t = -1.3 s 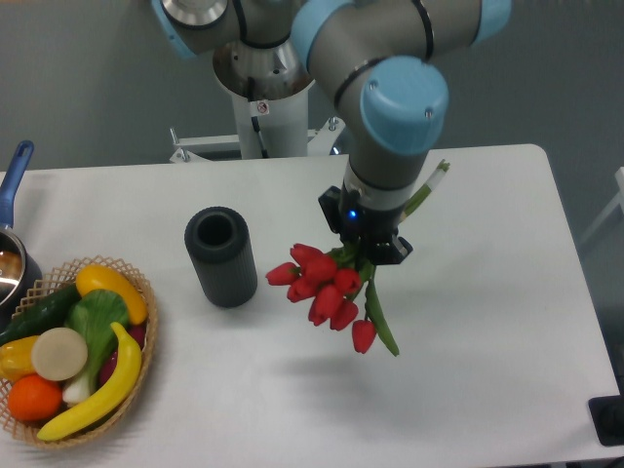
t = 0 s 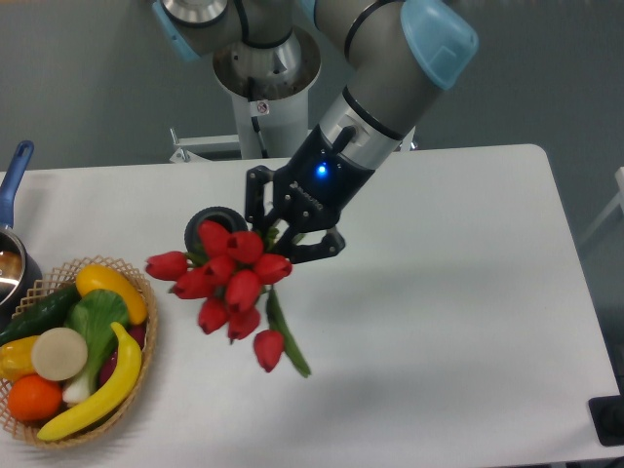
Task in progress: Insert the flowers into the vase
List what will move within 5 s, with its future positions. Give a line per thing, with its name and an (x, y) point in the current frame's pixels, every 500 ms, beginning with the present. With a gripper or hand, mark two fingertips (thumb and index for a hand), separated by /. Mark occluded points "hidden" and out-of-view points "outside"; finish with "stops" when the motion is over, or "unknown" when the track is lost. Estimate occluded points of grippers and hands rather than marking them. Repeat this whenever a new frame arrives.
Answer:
red tulip bouquet: (234, 282) (175, 228) (183, 188) (188, 156) (185, 158) (186, 172) (187, 186) (188, 201) (195, 211) (195, 211) (193, 234)
dark cylindrical vase: (221, 256) (221, 256) (221, 256) (221, 256) (221, 256) (221, 256) (221, 256) (221, 256) (221, 256) (221, 256) (221, 277)
gripper: (249, 264)/(249, 264) (182, 232)/(179, 229) (188, 182)/(185, 178) (197, 171)/(193, 167) (190, 170)/(186, 166) (191, 184)/(185, 178) (193, 202)/(183, 191) (198, 213)/(184, 197) (210, 225)/(187, 198) (240, 214)/(203, 179) (289, 195)/(241, 165)

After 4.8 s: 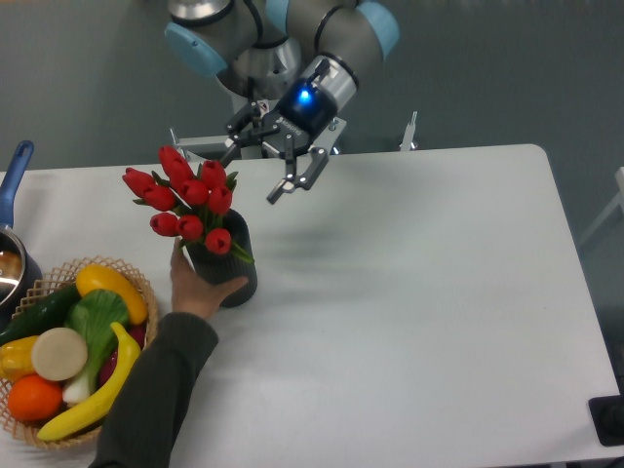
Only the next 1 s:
red tulip bouquet: (195, 211) (188, 281) (181, 332)
dark cylindrical vase: (221, 256) (221, 317) (220, 362)
human hand: (246, 280)/(179, 242) (241, 341)/(175, 307) (237, 387)/(172, 354)
gripper: (266, 199)/(221, 166) (346, 188)/(291, 165) (403, 163)/(345, 149)

